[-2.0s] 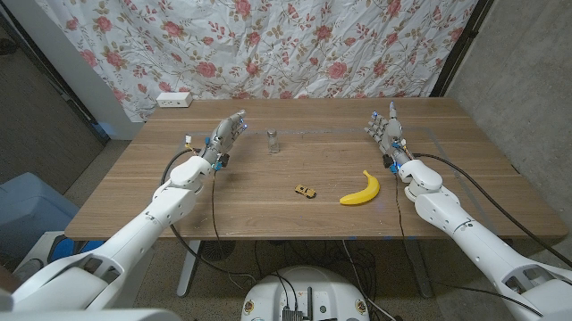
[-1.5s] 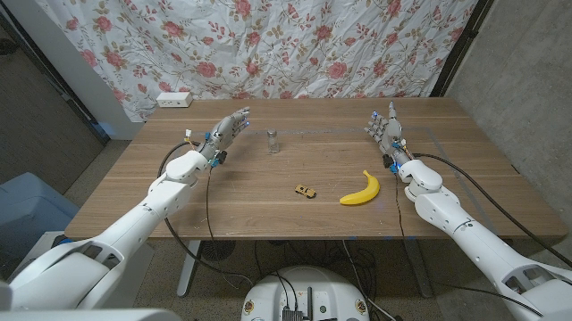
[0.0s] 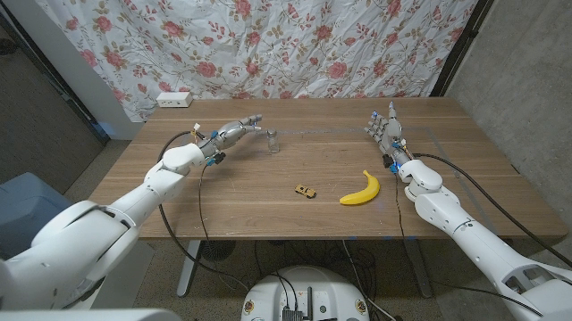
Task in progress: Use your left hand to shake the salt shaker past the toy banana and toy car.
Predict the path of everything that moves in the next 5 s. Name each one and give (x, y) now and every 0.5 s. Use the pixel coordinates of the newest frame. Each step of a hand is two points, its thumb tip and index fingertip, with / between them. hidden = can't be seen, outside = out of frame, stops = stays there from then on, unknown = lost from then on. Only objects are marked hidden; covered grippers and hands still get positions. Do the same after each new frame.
left hand: (261, 116)/(259, 127) (264, 120)/(265, 130) (266, 124)/(270, 134) (268, 134)/(272, 133) (270, 144)/(274, 133) stops

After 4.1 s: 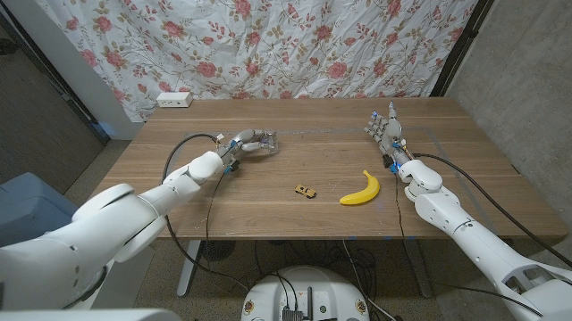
glass salt shaker: (273, 142) (272, 141) (272, 141) (271, 139) (272, 135) (273, 130) (274, 126) (274, 122) (274, 118) stops
left hand: (268, 145)/(274, 136) (269, 145)/(274, 136) (269, 145)/(273, 135) (270, 143)/(272, 133) (271, 140)/(274, 129) (271, 136)/(275, 124) (272, 132)/(275, 120) (272, 127)/(275, 115) (272, 124)/(275, 111) stops

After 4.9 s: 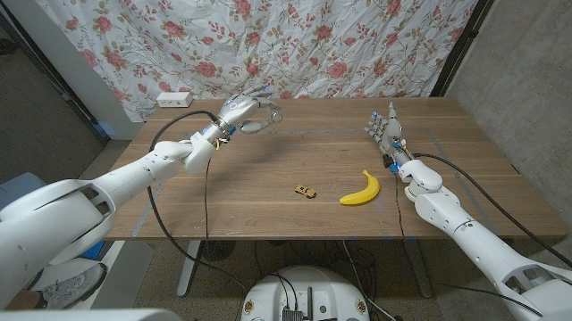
glass salt shaker: (273, 116) (274, 118) (274, 119) (274, 122) (274, 126) (275, 131) (274, 136) (270, 139) (268, 136) (267, 132) (267, 122)
left hand: (271, 120)/(277, 110) (271, 121)/(278, 110) (271, 122)/(280, 111) (271, 124)/(281, 113) (272, 128)/(282, 117) (272, 132)/(284, 123) (271, 136)/(283, 128) (267, 139)/(279, 132) (266, 136)/(277, 129) (265, 132)/(276, 125) (264, 121)/(277, 114)

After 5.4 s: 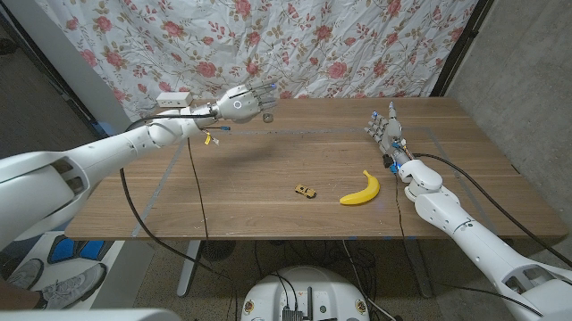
glass salt shaker: (266, 112) (266, 109) (268, 119) (271, 132) (271, 134) (271, 130) (271, 127) (270, 122) (269, 118) (269, 116) (270, 125)
left hand: (264, 111)/(276, 104) (264, 108)/(276, 101) (265, 119)/(279, 111) (268, 131)/(282, 124) (269, 134)/(283, 127) (268, 130)/(283, 123) (268, 127)/(282, 119) (267, 122)/(281, 114) (267, 117)/(280, 110) (267, 115)/(279, 108) (267, 125)/(281, 117)

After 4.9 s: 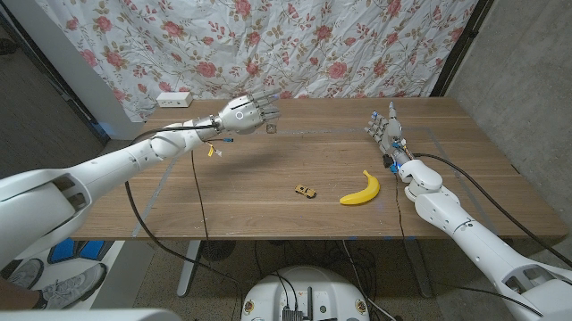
glass salt shaker: (270, 123) (271, 131) (271, 139) (272, 140) (273, 136) (275, 131) (276, 128) stops
left hand: (267, 123)/(281, 115) (268, 131)/(282, 124) (269, 139)/(283, 132) (269, 140)/(284, 133) (270, 136)/(284, 127) (271, 130)/(285, 119) (272, 128)/(286, 116) (273, 129)/(285, 116) (273, 130)/(284, 116) (272, 130)/(281, 115) (271, 130)/(277, 115)

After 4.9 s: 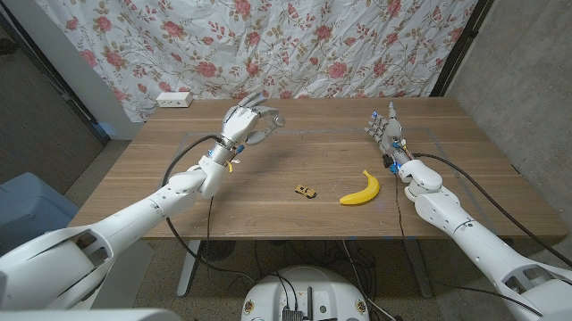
glass salt shaker: (275, 124) (272, 125) (269, 125) (268, 128) (270, 133) (271, 139) (272, 145) (272, 150) stops
left hand: (272, 129)/(278, 114) (271, 131)/(274, 117) (270, 132)/(270, 119) (269, 135)/(268, 122) (271, 140)/(269, 128) (272, 145)/(270, 134) (272, 150)/(270, 139) (271, 155)/(269, 144) (270, 158)/(267, 147) stops

